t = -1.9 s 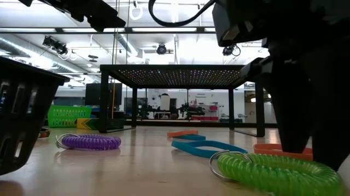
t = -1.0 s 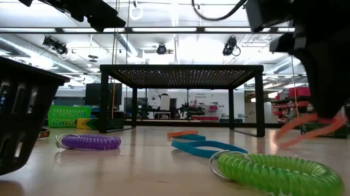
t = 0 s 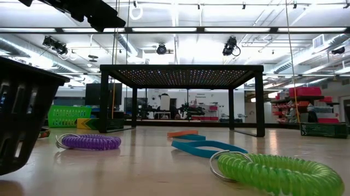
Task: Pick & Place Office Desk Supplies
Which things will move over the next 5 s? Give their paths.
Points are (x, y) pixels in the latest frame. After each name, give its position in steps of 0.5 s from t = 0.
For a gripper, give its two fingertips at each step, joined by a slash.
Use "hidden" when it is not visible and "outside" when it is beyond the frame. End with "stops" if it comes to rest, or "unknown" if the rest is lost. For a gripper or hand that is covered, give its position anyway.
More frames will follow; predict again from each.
blue silicone wristband: (209, 149) (209, 149) (209, 149) (209, 149) (209, 149) (209, 148) (207, 148) (226, 141) (265, 85) hidden hidden
robot's right gripper: outside outside outside outside/(317, 75) (227, 90)/(220, 96) (224, 146)/(215, 143) (222, 154)/(219, 151) (248, 143)/(248, 143) (278, 73)/(278, 73) outside outside

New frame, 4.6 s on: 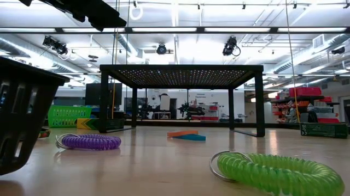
robot's left gripper: (125, 23)/(119, 15) (125, 21)/(117, 13) (125, 21)/(116, 12) (124, 21)/(116, 12) (124, 21)/(116, 13) (122, 15)/(110, 4) outside (79, 13)/(63, 1) (78, 25)/(63, 14) (78, 27)/(63, 17) (77, 29)/(62, 19)
robot's right gripper: outside outside outside outside outside (229, 20)/(229, 25) (151, 51)/(157, 54) (184, 79)/(186, 82) (193, 103)/(192, 103) (187, 128)/(185, 124) (192, 133)/(191, 131)

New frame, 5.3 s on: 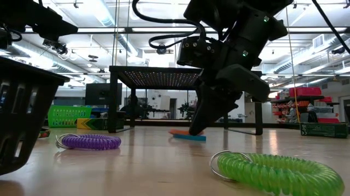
orange silicone wristband: (186, 132) (182, 115) (208, 80) (268, 64) hidden hidden hidden hidden hidden hidden hidden
blue silicone wristband: (190, 137) (186, 137) (180, 138) stops
robot's right gripper: (192, 132)/(192, 132) (185, 103)/(185, 103) (208, 68)/(208, 68) (302, 47)/(302, 47) outside outside outside outside (226, 68)/(223, 69) (197, 115)/(196, 112) (191, 135)/(188, 130)

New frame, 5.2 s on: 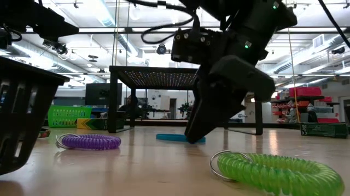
blue silicone wristband: (180, 138) (180, 137) (195, 127) (195, 145) (195, 145) (195, 144) (202, 142) (208, 141) (233, 111) hidden hidden
robot's right gripper: (191, 141)/(189, 135) (195, 144)/(195, 143) (217, 122)/(217, 122) (217, 72)/(216, 74) (218, 121)/(202, 117) (216, 147)/(202, 139) (204, 148)/(195, 142) (208, 150)/(208, 150) (231, 109)/(231, 109) (311, 41)/(311, 41) outside

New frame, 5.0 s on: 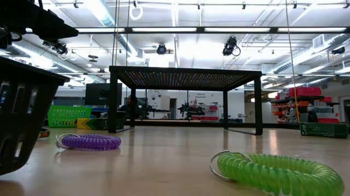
green coil keychain: (278, 174) (278, 174) (278, 174) (278, 174) (278, 174) (278, 174) (279, 173) (275, 161) (221, 110) (167, 58) (122, 17)
robot's left gripper: (78, 32)/(64, 23) (78, 32)/(64, 23) (78, 32)/(64, 23) (78, 33)/(64, 24) (78, 33)/(64, 24) (78, 33)/(64, 25) (78, 33)/(64, 25) (78, 33)/(64, 25) (79, 32)/(66, 24) (85, 8)/outside (110, 14)/outside
robot's right gripper: outside outside outside outside (284, 15)/(271, 42) (280, 95)/(263, 113) (286, 164)/(266, 162) (266, 171)/(264, 170) (199, 88)/(199, 88) (136, 17)/(136, 17) (126, 9)/(126, 9)

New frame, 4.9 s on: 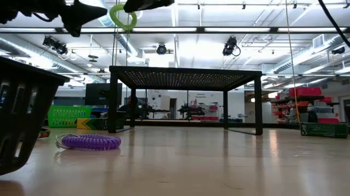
green coil keychain: (123, 17) (118, 17) (119, 20) (115, 26) (102, 47) (89, 69) (79, 93) (74, 110) hidden hidden hidden
robot's left gripper: (106, 10)/outside (119, 28)/(116, 14) (118, 24)/(118, 23) (118, 28)/(117, 27) (104, 44)/(104, 43) (89, 68)/(89, 67) (77, 90)/(78, 90) (69, 109)/(72, 109) (69, 103)/(79, 106) (103, 74)/(111, 73) (121, 42)/(116, 31)
robot's right gripper: (127, 8)/(128, 8) (123, 8)/(123, 8) (122, 8)/(123, 8) (116, 1)/(127, 0) outside outside outside outside outside (219, 12)/(220, 15) (326, 61)/(301, 76)

